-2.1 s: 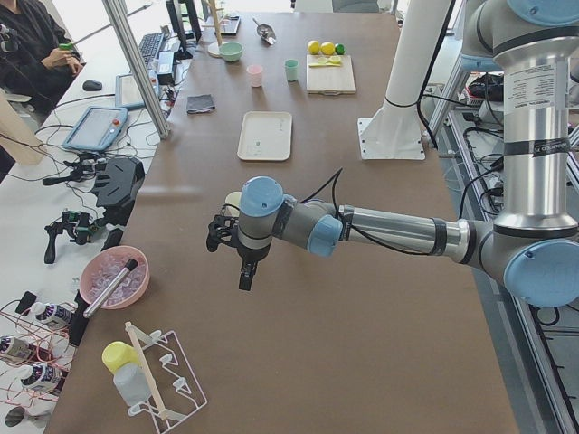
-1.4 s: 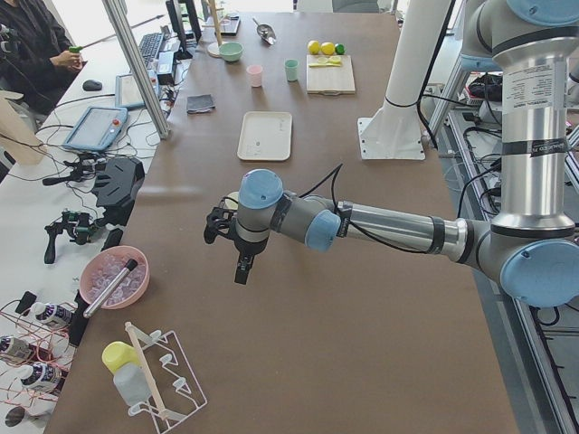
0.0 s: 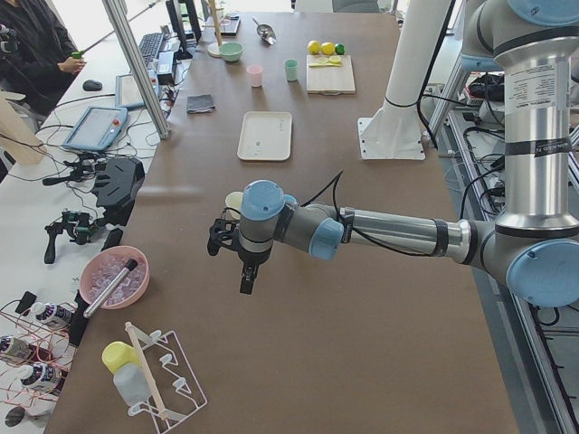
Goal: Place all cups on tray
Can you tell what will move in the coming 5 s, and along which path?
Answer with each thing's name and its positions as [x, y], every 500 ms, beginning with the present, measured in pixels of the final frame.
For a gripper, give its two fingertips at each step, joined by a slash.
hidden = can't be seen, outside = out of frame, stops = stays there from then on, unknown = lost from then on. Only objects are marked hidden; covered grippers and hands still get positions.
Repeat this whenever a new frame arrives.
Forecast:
robot's left gripper: [247, 289]/[253, 260] [246, 290]/[253, 260] [242, 285]/[250, 255] [230, 273]/[240, 244] [227, 267]/[234, 237] [225, 259]/[232, 230] [225, 257]/[231, 228] [224, 257]/[231, 228] [224, 256]/[231, 228] [224, 254]/[231, 225] [231, 237]/[237, 211]
robot's right gripper: [293, 10]/[292, 3] [292, 10]/[291, 2] [291, 9]/[291, 2] [285, 9]/[285, 2] [281, 16]/[281, 10] [281, 39]/[282, 34] [287, 54]/[287, 48] [292, 64]/[292, 56] [293, 67]/[293, 62] [292, 66]/[292, 65] [285, 60]/[285, 60]

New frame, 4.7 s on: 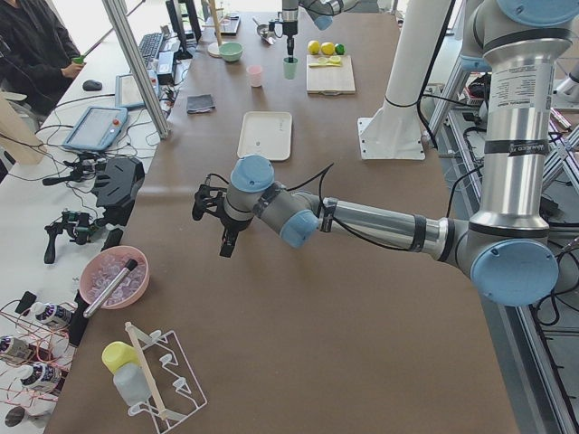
green cup: [290, 68] [285, 72] [279, 75] [274, 79] [272, 86] [271, 90] hidden hidden hidden hidden hidden
blue cup: hidden hidden hidden [285, 209] [285, 209] [282, 203] [273, 182] [264, 161] [258, 143] [265, 136] [271, 134]
robot's left gripper: [224, 251]/[231, 223] [240, 227]/[245, 202] [265, 224]/[269, 201] [276, 222]/[281, 201] [280, 223]/[285, 206] [283, 218]/[285, 211] [273, 200]/[273, 199] [260, 166]/[260, 166] [257, 150]/[257, 149] [263, 140]/[263, 140] [272, 142]/[272, 142]
robot's right gripper: [290, 63]/[290, 63] [281, 60]/[281, 60] [277, 64]/[277, 64] [275, 74]/[275, 74] [273, 82]/[273, 82] [272, 86]/[272, 86] [272, 93]/[272, 93] [276, 104]/[276, 103] [277, 107]/[278, 104] [262, 91]/[266, 83] [249, 68]/[254, 61]

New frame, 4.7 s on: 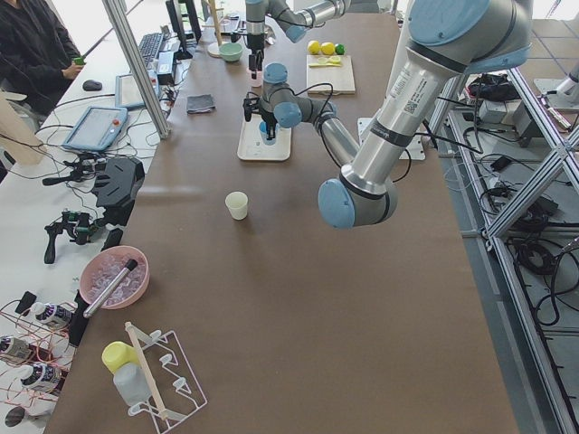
pink cup: [255, 75] [255, 75] [255, 75] hidden hidden hidden [255, 75] [252, 79] [249, 84] [246, 89] [246, 94]
blue cup: [268, 133] [273, 135] [279, 138] stops
robot's left gripper: [269, 140]/[269, 140] [276, 143]/[276, 143] [279, 145]/[279, 143] [264, 142]/[264, 125] [248, 133]/[249, 116] [235, 134]/[238, 116] [221, 142]/[226, 123] [206, 161]/[214, 143] [201, 195]/[211, 176] [218, 215]/[226, 195] [225, 221]/[232, 201]
robot's right gripper: [255, 80]/[260, 73] [248, 62]/[252, 54] [247, 57]/[252, 49] [249, 59]/[253, 50] [256, 68]/[259, 59] [260, 74]/[262, 65] [259, 73]/[259, 72] [250, 68]/[250, 68] [248, 77]/[249, 77] [249, 86]/[249, 86] [248, 90]/[248, 90]

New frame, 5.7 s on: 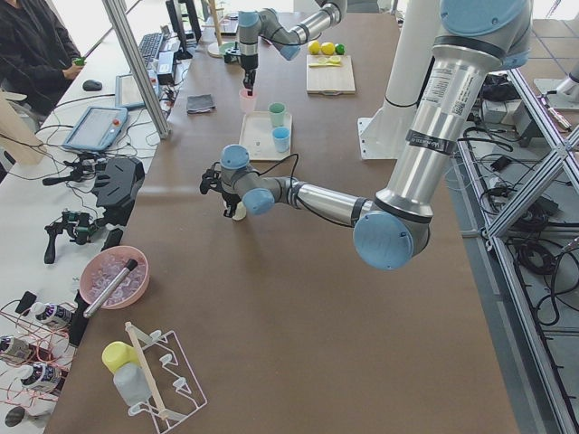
pink cup: [247, 100] [249, 105] [252, 109] [253, 112] hidden hidden hidden hidden [254, 113] stops
pale yellow cup: [237, 205] [232, 187] [227, 169] [226, 154] [238, 148] [249, 143] [259, 139] stops
robot's left gripper: [232, 216]/[233, 213] [224, 196]/[224, 195] [218, 174]/[218, 173] [224, 158]/[224, 157] [238, 145]/[238, 144] [253, 144]/[253, 143] [254, 145]/[255, 141] [222, 143]/[229, 127] [196, 167]/[207, 149] [184, 219]/[197, 198] [203, 284]/[216, 256]
robot's right gripper: [250, 96]/[250, 96] [253, 100]/[253, 100] [257, 106]/[257, 106] [253, 105]/[255, 100] [239, 84]/[244, 77] [235, 69]/[239, 61] [235, 61]/[238, 54] [239, 49]/[242, 42] [246, 40]/[248, 32] [260, 23]/[259, 13] [284, 13]/[282, 4]

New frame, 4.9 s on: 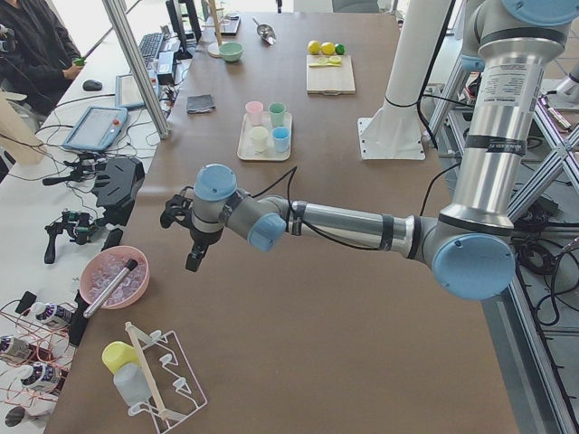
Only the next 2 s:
robot's left gripper: [195, 267]/[208, 241] [228, 305]/[238, 275] [243, 311]/[251, 280] [248, 304]/[254, 273] [250, 307]/[255, 276]

